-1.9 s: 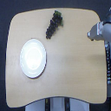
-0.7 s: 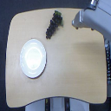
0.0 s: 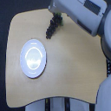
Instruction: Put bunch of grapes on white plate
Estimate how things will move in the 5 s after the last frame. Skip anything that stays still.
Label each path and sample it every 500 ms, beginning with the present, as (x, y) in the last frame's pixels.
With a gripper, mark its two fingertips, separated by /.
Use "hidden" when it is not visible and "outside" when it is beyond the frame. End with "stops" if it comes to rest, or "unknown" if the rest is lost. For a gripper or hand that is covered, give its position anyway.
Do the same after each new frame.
bunch of dark grapes: (54, 25) (54, 25) (54, 25) (54, 25) (54, 25) (54, 25) (53, 24) (53, 25) (52, 23) (49, 18) (46, 15)
gray robot gripper: (54, 15)/(68, 16) (46, 19)/(60, 21) (46, 22)/(60, 23) (47, 24)/(60, 25) (47, 25)/(60, 26) (48, 24)/(59, 25) (50, 23)/(57, 24) (51, 23)/(56, 24) (50, 21)/(56, 22) (47, 16)/(52, 17) (43, 12)/(49, 13)

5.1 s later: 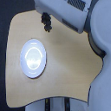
bunch of dark grapes: (45, 14) (40, 29) (36, 41) (33, 51) (33, 52) (35, 53) (36, 55) stops
gray robot gripper: (42, 12)/(48, 12) (37, 26)/(43, 26) (33, 38)/(39, 39) (30, 48)/(35, 49) (30, 49)/(35, 50) (32, 50)/(37, 50) (33, 52)/(39, 52) (33, 52)/(39, 53) (31, 52)/(40, 53) (29, 49)/(42, 50) (29, 44)/(43, 45)

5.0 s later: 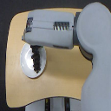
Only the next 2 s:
gray robot gripper: (29, 44)/(43, 45) (28, 35)/(43, 36) (29, 31)/(44, 32) (46, 28)/(62, 29) (65, 25)/(82, 26)

